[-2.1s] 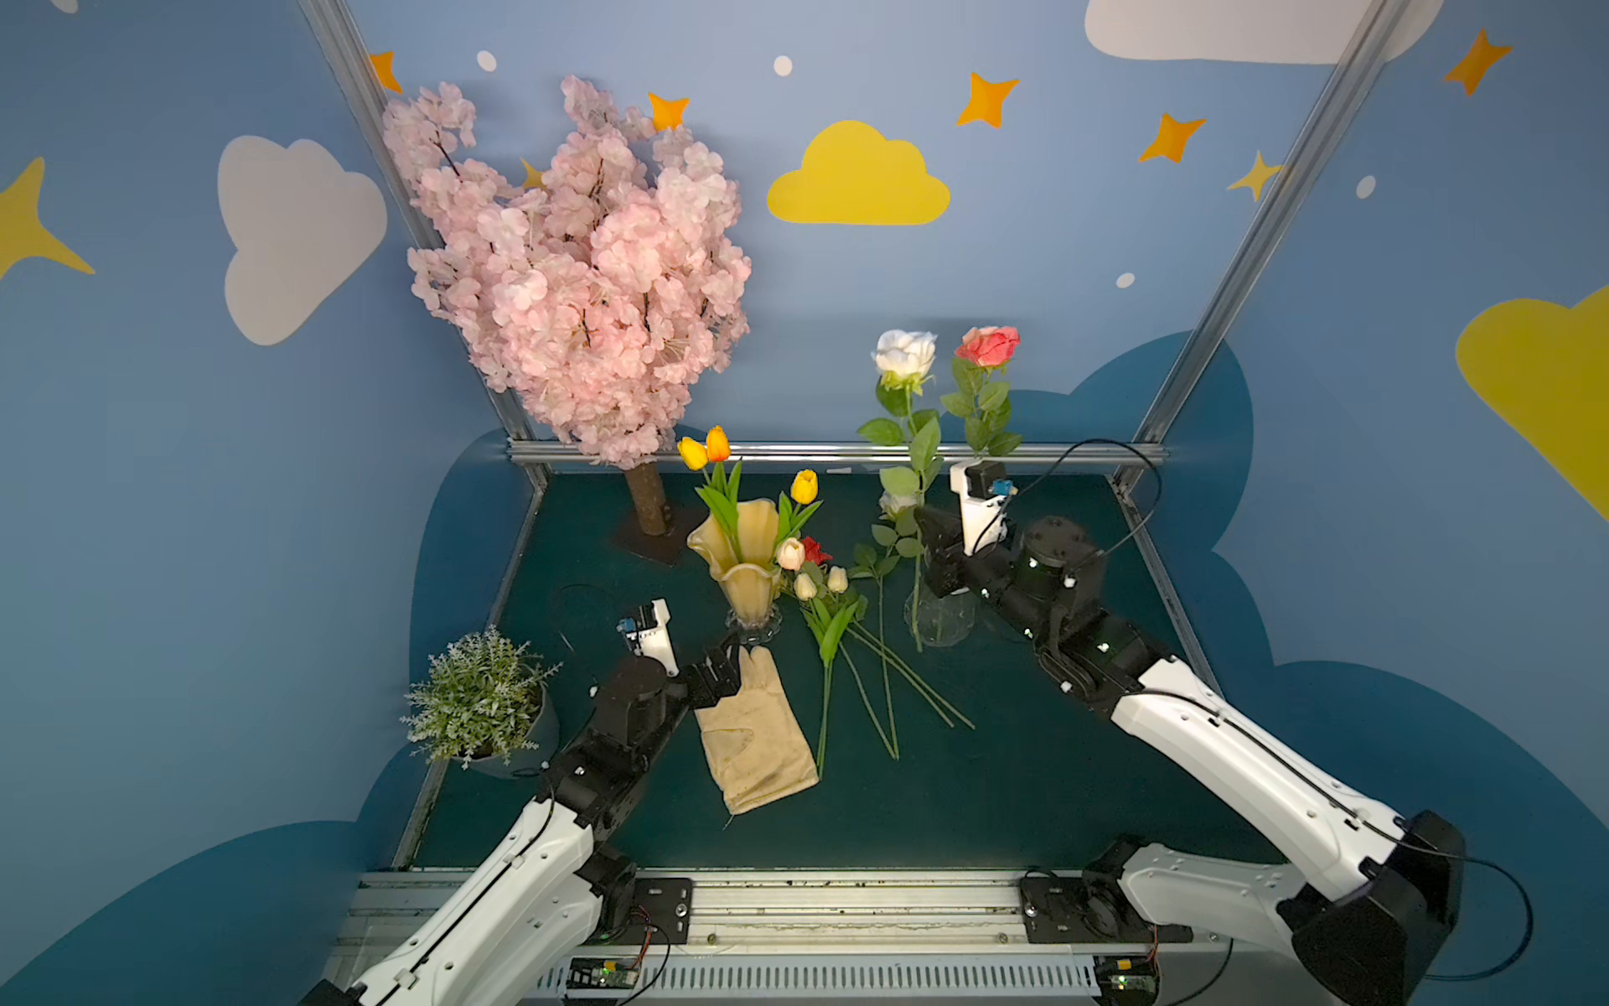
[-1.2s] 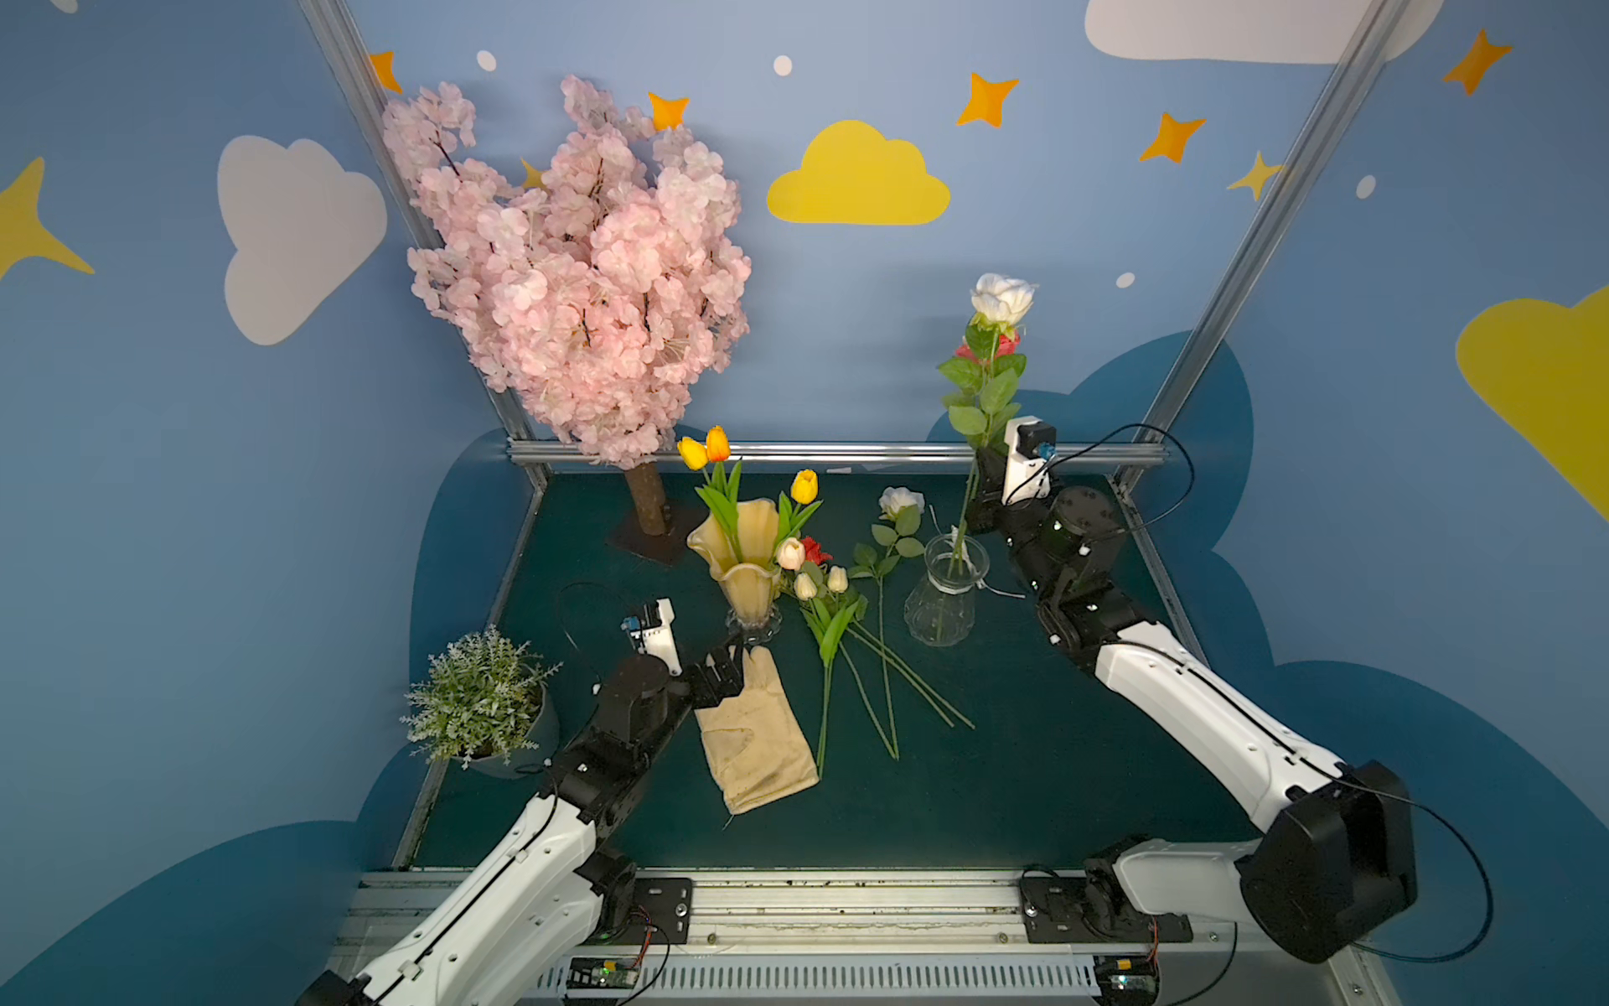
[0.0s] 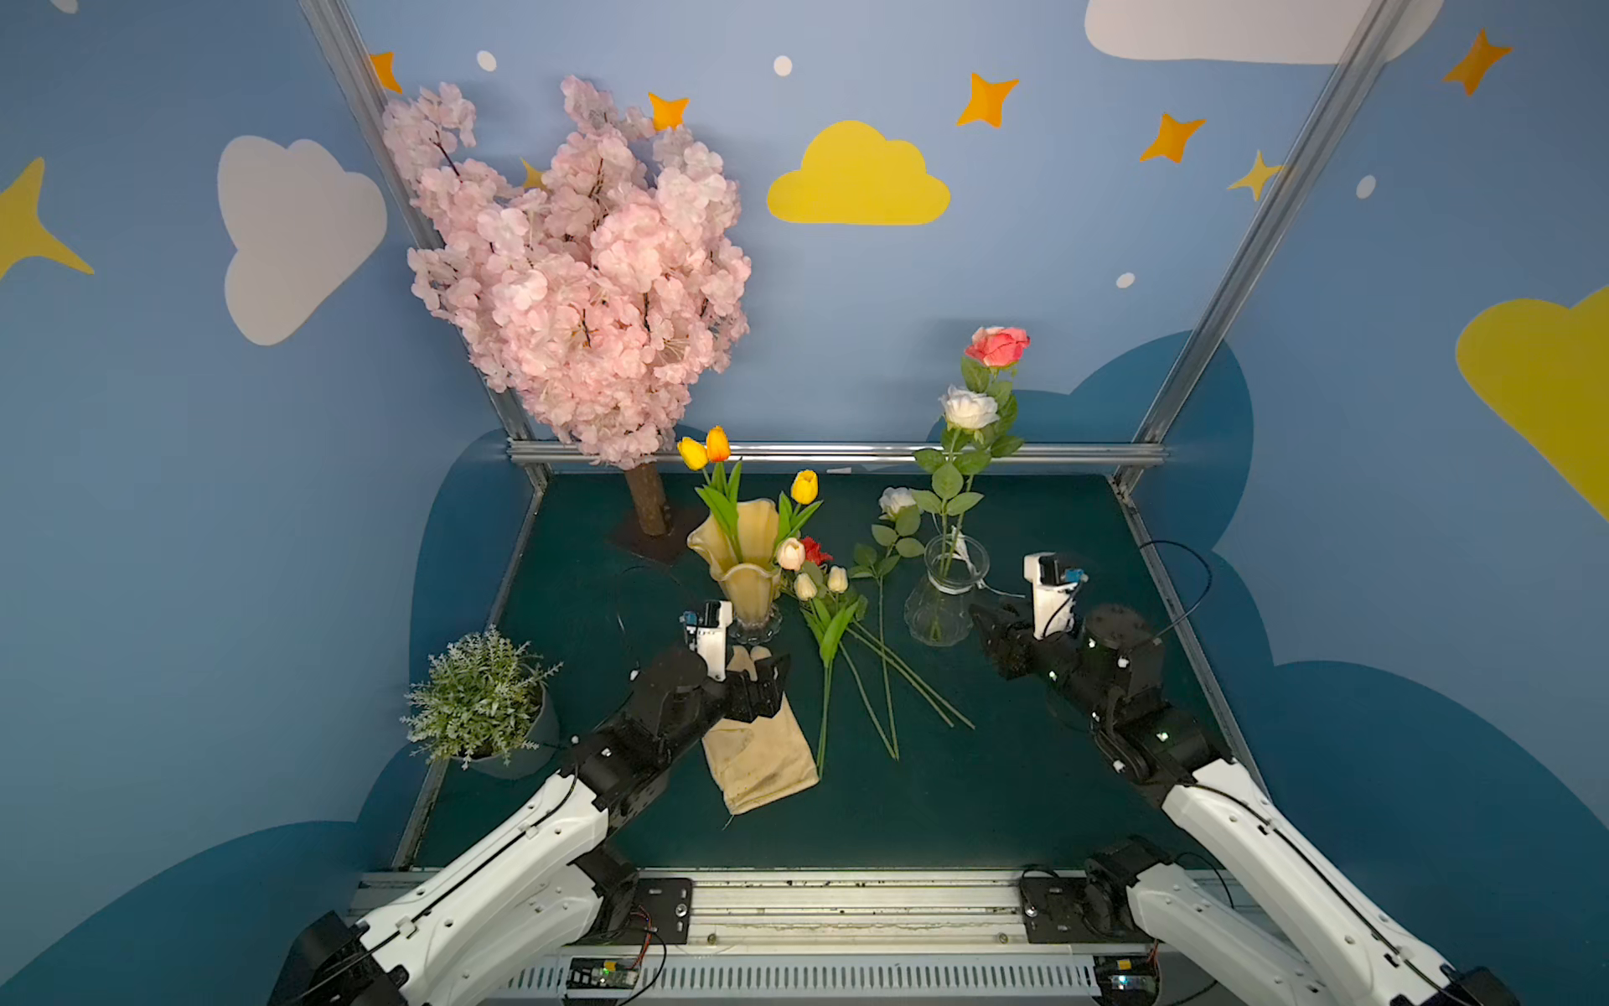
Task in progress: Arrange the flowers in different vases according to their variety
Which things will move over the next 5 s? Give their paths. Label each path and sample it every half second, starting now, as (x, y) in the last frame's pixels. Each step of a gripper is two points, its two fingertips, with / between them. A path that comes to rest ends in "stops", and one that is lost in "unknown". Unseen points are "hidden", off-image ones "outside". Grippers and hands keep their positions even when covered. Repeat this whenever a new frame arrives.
red rose: (857, 609) (857, 609) (857, 609) (857, 609) (858, 609) (861, 608) (864, 595) (867, 573) (872, 557) (884, 538) (876, 509)
cream tulip: (830, 641) (830, 641) (830, 641) (830, 641) (830, 641) (831, 640) (833, 631) (839, 616) (846, 604) (860, 585) (838, 574)
left gripper: (777, 656)/(784, 674) (762, 658)/(769, 676) (748, 657)/(755, 674) (747, 656)/(754, 672) (747, 656)/(754, 672) (748, 656)/(755, 672) (748, 656)/(756, 672) (759, 664)/(766, 680) (780, 677)/(786, 694) (811, 692)/(813, 709) (822, 697)/(822, 714)
right gripper: (970, 616)/(988, 601) (917, 659)/(935, 645) (872, 652)/(891, 643) (859, 636)/(879, 629) (860, 632)/(876, 626) (867, 635)/(877, 630) (872, 630)/(882, 625) (878, 623)/(888, 618) (884, 621)/(894, 616) (896, 614)/(906, 609) (893, 595)/(903, 589)

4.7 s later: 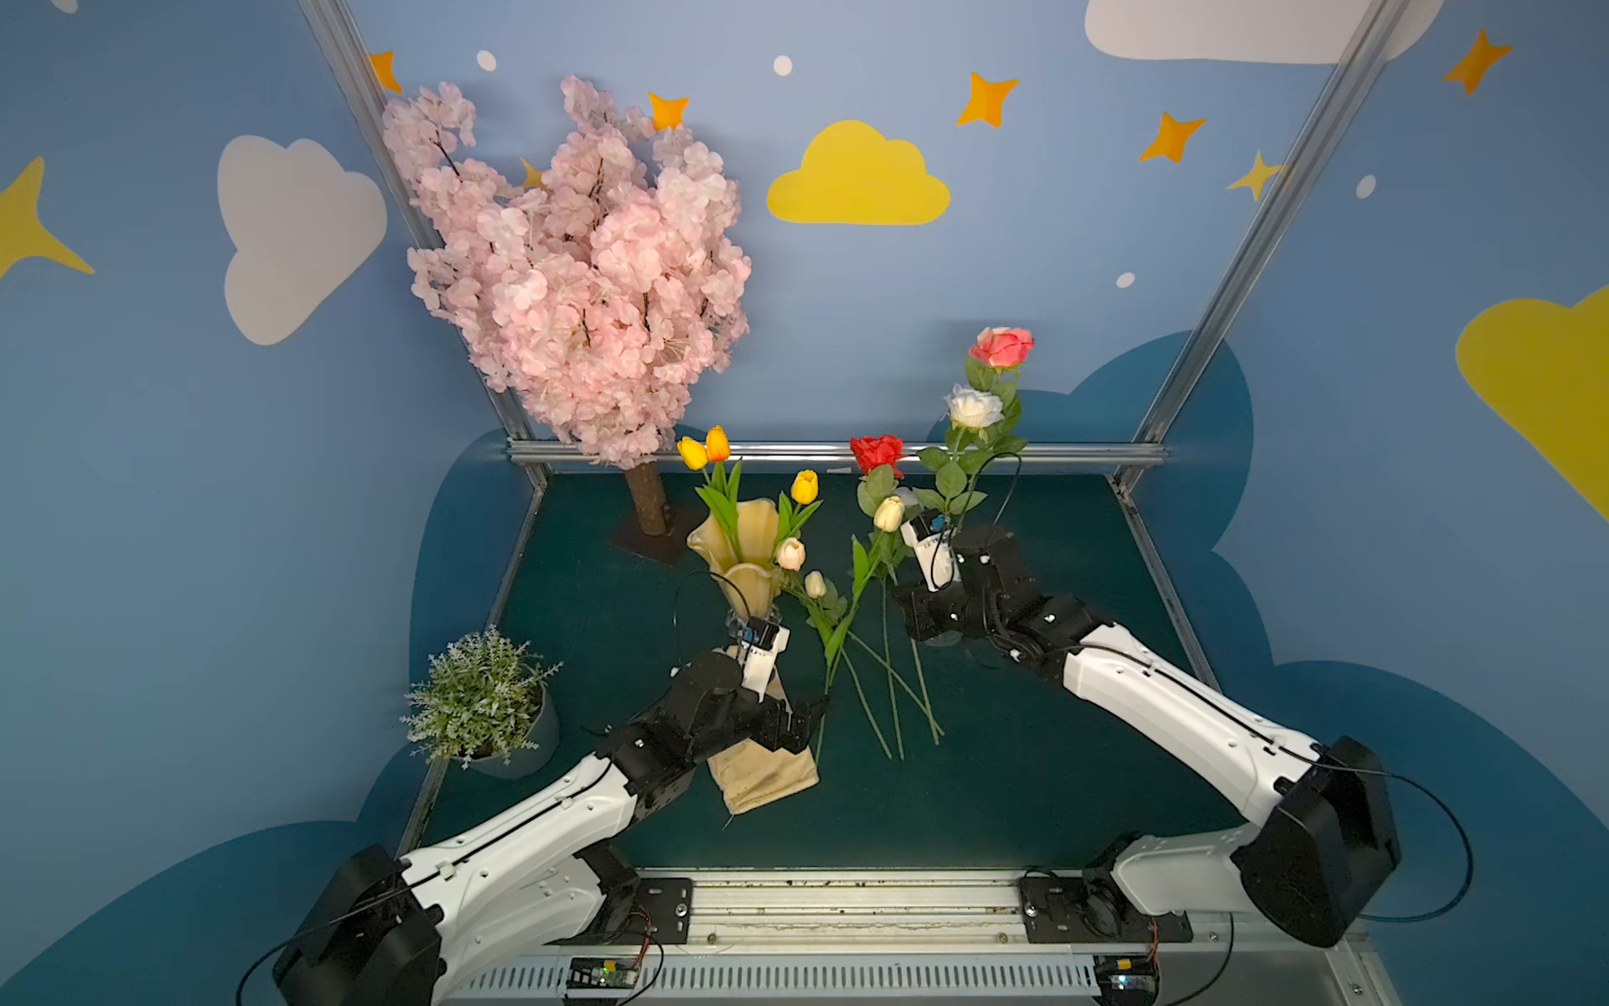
red rose: (890, 526) (867, 498) (978, 399) (1029, 350) (1032, 364) (1000, 420) (1007, 445) stops
cream tulip: (865, 578) (820, 571) (851, 594) stops
left gripper: (822, 697)/(822, 714) (822, 697)/(822, 714) (820, 695)/(820, 712) (816, 688)/(818, 706) (814, 687)/(817, 704) (815, 686)/(818, 704) (820, 681)/(823, 700) (837, 694)/(847, 707) (847, 688)/(864, 694) stops
right gripper: (898, 604)/(908, 599) (890, 589)/(900, 583) (953, 505)/(963, 500) (985, 452)/(996, 447) (987, 457)/(997, 452) (970, 511)/(981, 505) (979, 577)/(997, 567) (987, 634)/(1006, 623) (988, 655)/(1005, 645) stops

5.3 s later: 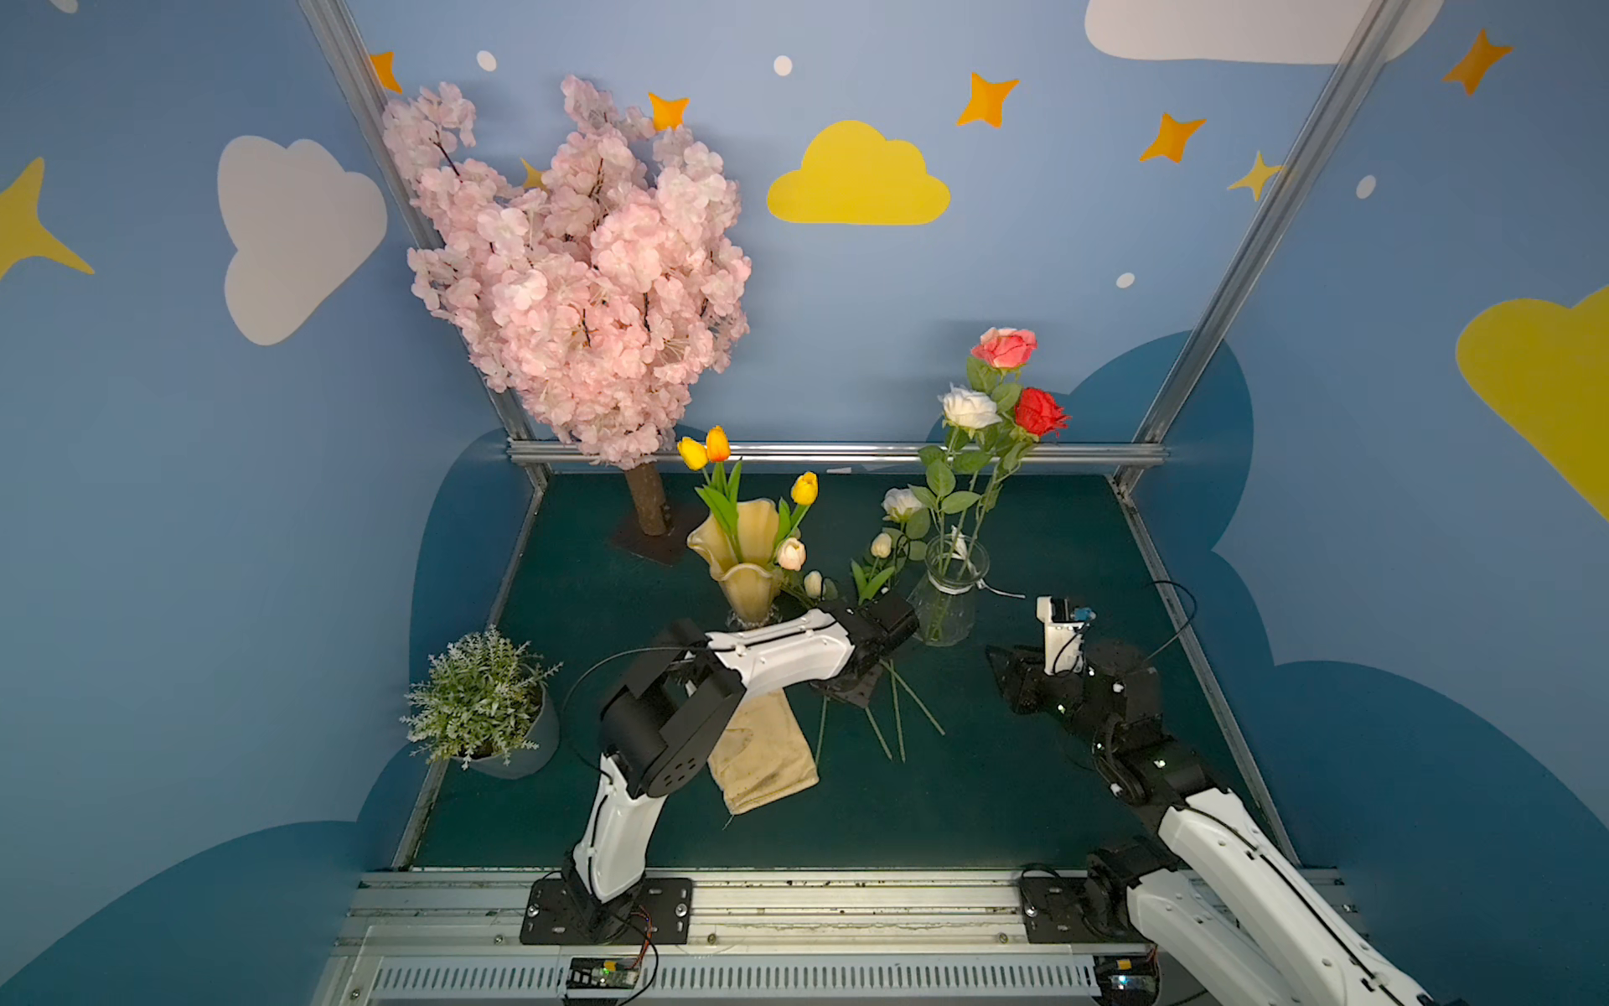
cream tulip: (862, 601) (863, 624) (856, 632) (856, 630) (860, 619) (864, 608) (866, 522) (824, 372) (758, 380) (747, 492) (767, 498)
left gripper: (845, 677)/(852, 682) (831, 712)/(840, 717) (831, 704)/(844, 709) (840, 667)/(854, 672) (841, 661)/(852, 666) (842, 655)/(850, 660) (829, 613)/(837, 618) (804, 494)/(815, 497) (759, 478)/(770, 481) (731, 520)/(745, 529) (700, 576)/(719, 608)
right gripper: (986, 656)/(1003, 646) (984, 656)/(1002, 646) (983, 657)/(1001, 646) (983, 659)/(1001, 647) (983, 660)/(1001, 648) (983, 661)/(1001, 649) (977, 662)/(995, 651) (975, 664)/(993, 652) (971, 667)/(989, 654) (963, 669)/(981, 657) (946, 676)/(963, 663)

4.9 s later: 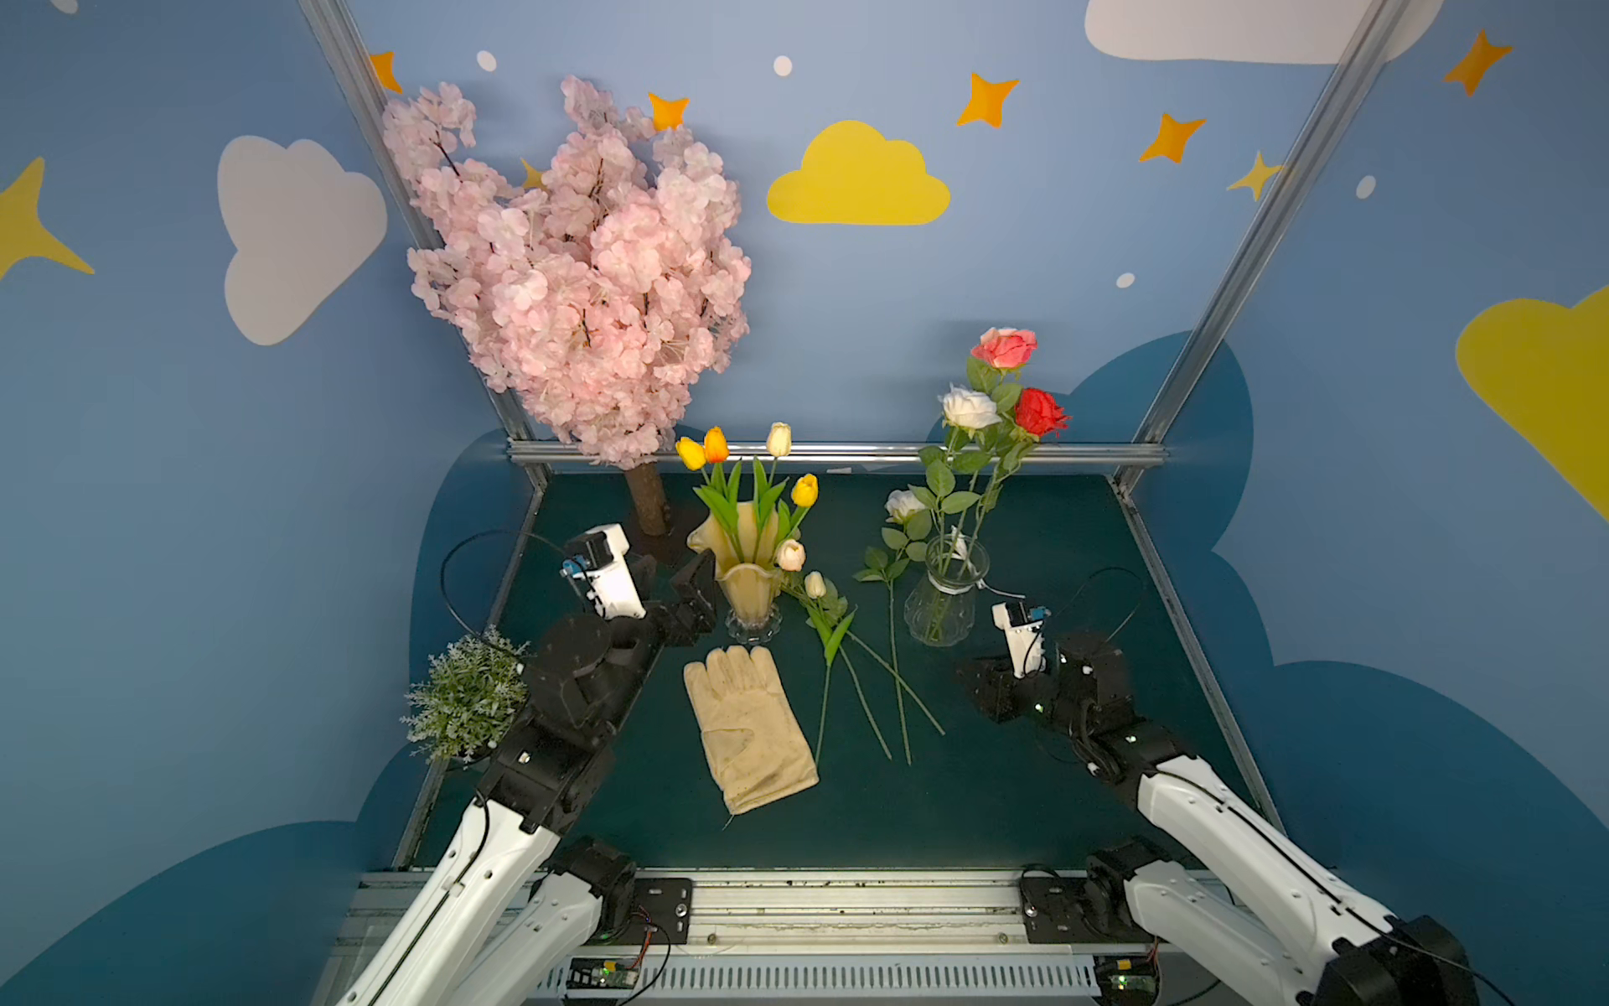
cream tulip: (832, 636) (832, 636) (832, 636) (830, 635) (828, 634) (840, 626) (850, 595) (854, 613) (849, 627) (852, 633) (857, 639)
large pink rose: (830, 604) (830, 604) (830, 604) (831, 602) (832, 601) (837, 591) (837, 532) (843, 547) (845, 579) stops
small pink rose: (842, 629) (842, 629) (842, 629) (844, 625) (847, 622) (850, 616) (862, 574) (869, 594) (857, 614) stops
left gripper: (696, 558)/(716, 591) (716, 649)/(727, 674) (721, 649)/(732, 672) (721, 649)/(730, 672) (721, 649)/(729, 672) (721, 649)/(729, 672) (721, 649)/(729, 672) (730, 649)/(737, 669) (765, 653)/(771, 674) (810, 686)/(814, 706) (849, 722)/(853, 741)
right gripper: (955, 672)/(973, 659) (908, 692)/(925, 679) (870, 672)/(890, 661) (861, 658)/(880, 649) (852, 644)/(869, 636) (865, 641)/(875, 636) (869, 627)/(879, 622) (880, 636)/(890, 631) (874, 649)/(891, 642) (892, 652)/(909, 644) (920, 655)/(938, 645)

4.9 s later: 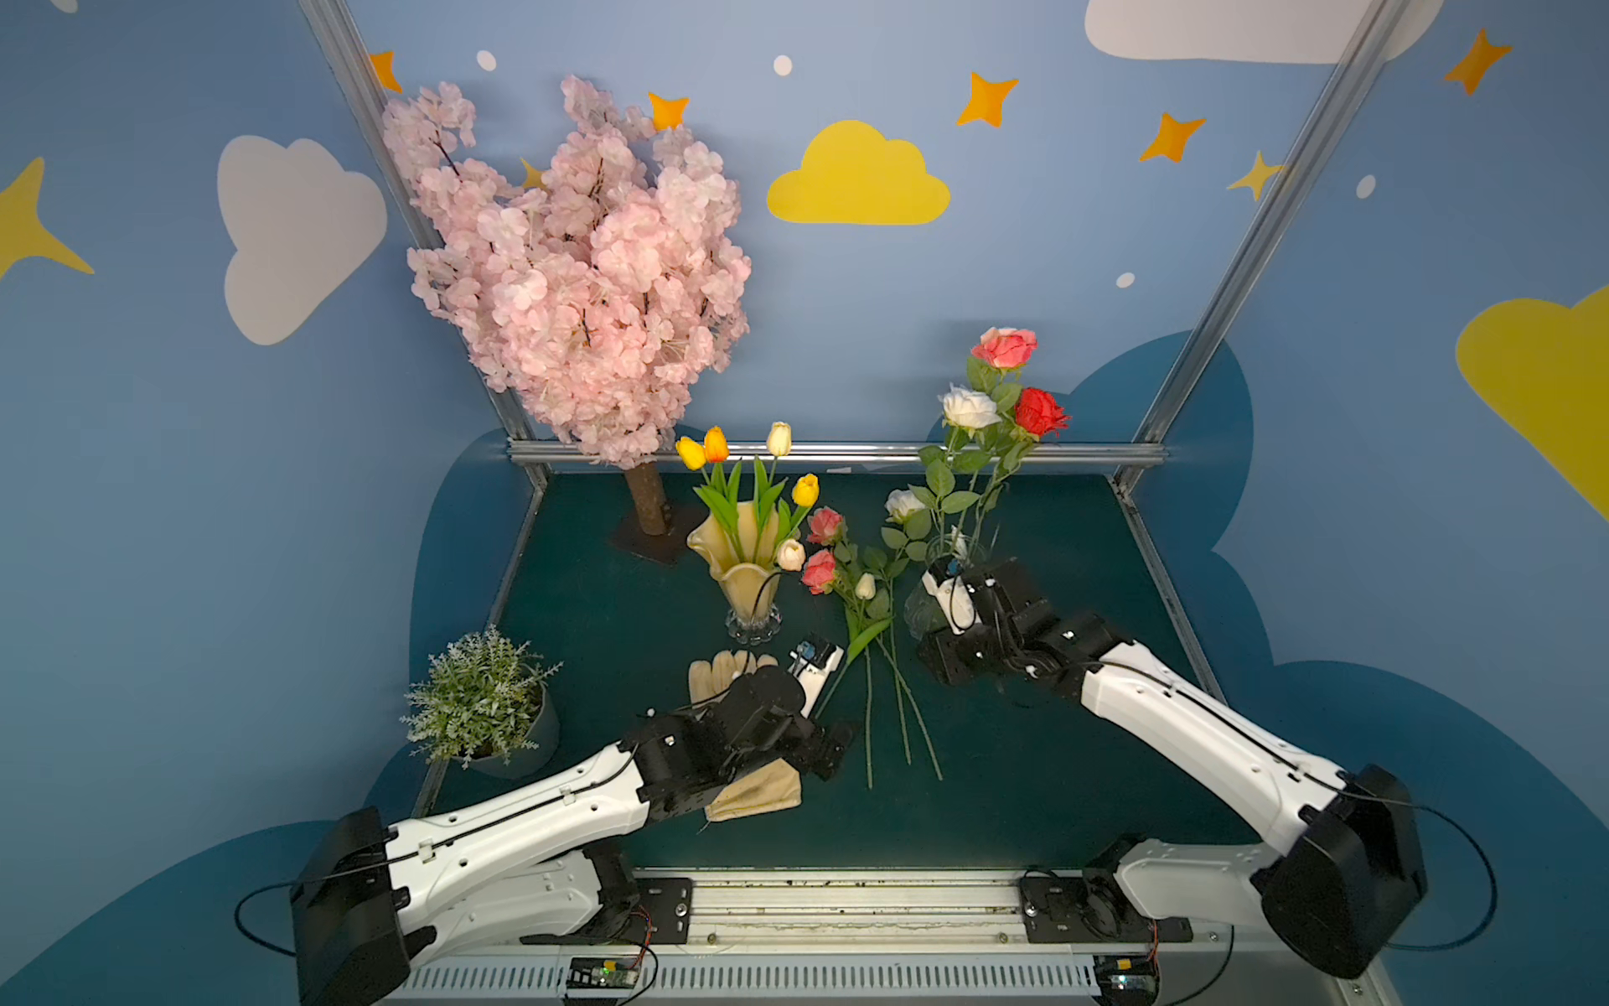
cream tulip: (857, 639) (857, 639) (857, 639) (857, 639) (860, 637) (873, 619) (907, 574) (870, 413) (767, 344) (745, 456) (746, 490)
left gripper: (847, 724)/(850, 744) (854, 714)/(865, 727) (860, 704)/(880, 709) (847, 681)/(867, 688) (845, 672)/(858, 678) (856, 665)/(864, 670) (867, 650)/(875, 655) (842, 537)/(852, 542) (778, 453)/(788, 455) (757, 490)/(769, 493) (741, 549)/(752, 564)

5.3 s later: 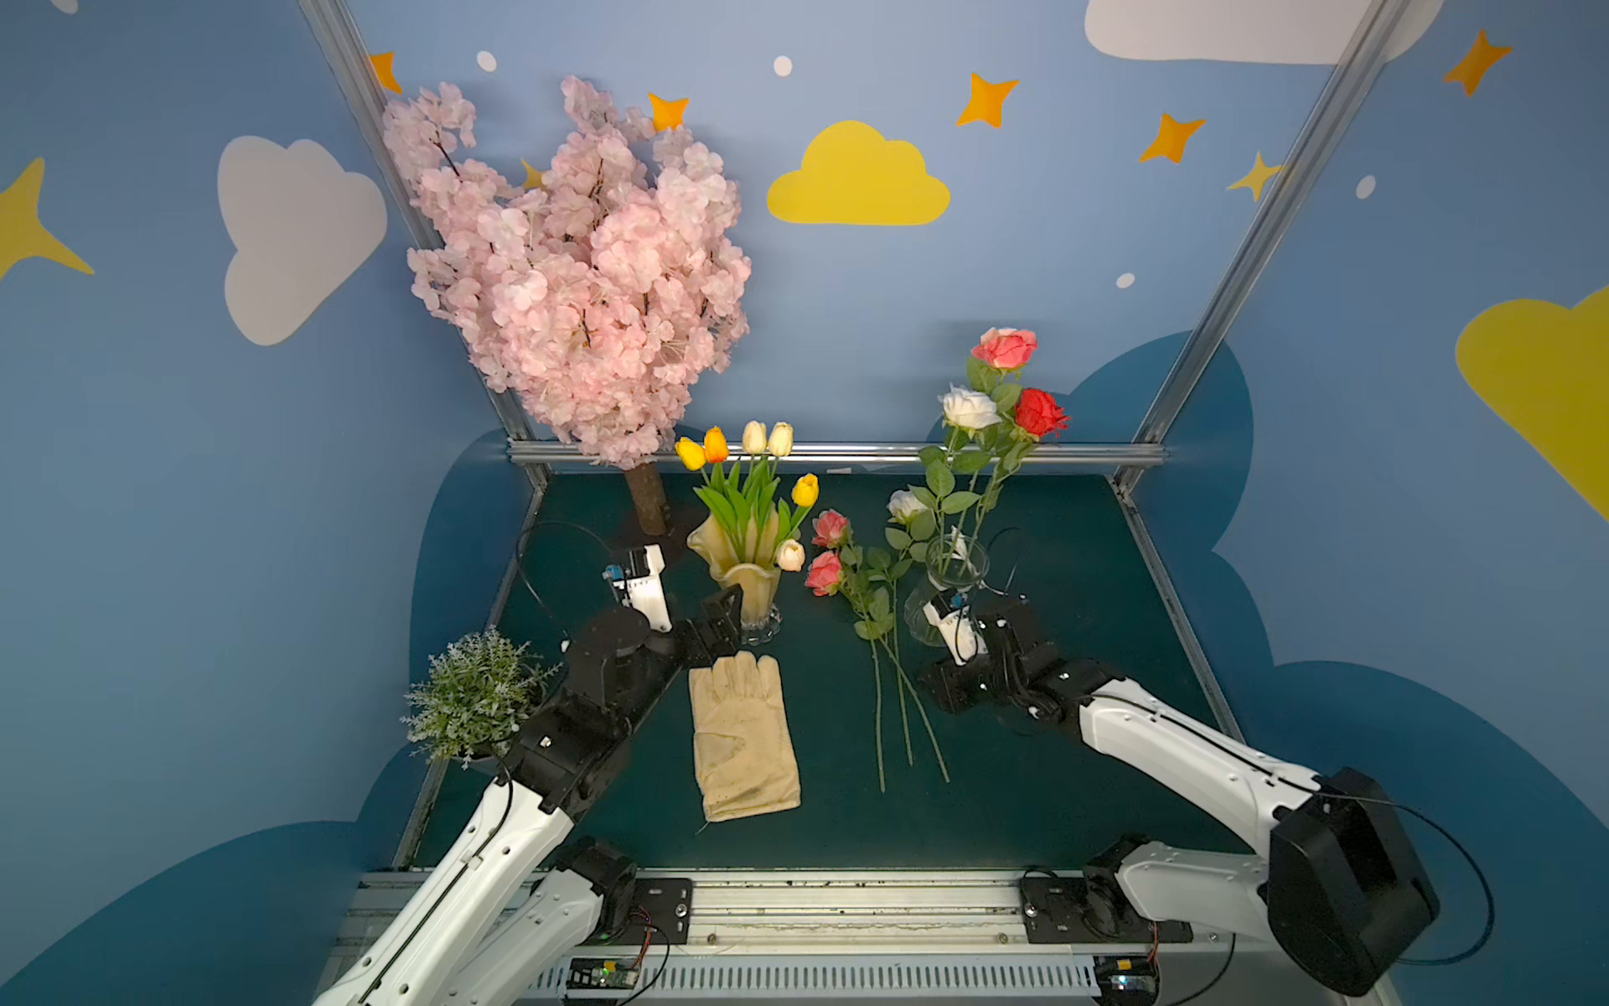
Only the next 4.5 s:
large pink rose: (852, 586) (852, 586) (852, 586) (848, 591) (841, 565) (892, 472) (1008, 330) (1012, 283) (977, 379) (940, 414)
left gripper: (732, 589)/(742, 614) (736, 638)/(744, 658) stops
right gripper: (918, 682)/(935, 669) (871, 663)/(891, 653) (860, 649)/(880, 641) (863, 646)/(877, 640) (868, 634)/(878, 629) (900, 572)/(910, 565) (984, 478)/(994, 470) (998, 428)/(1009, 422) (969, 500)/(979, 495) (969, 542)/(985, 529)

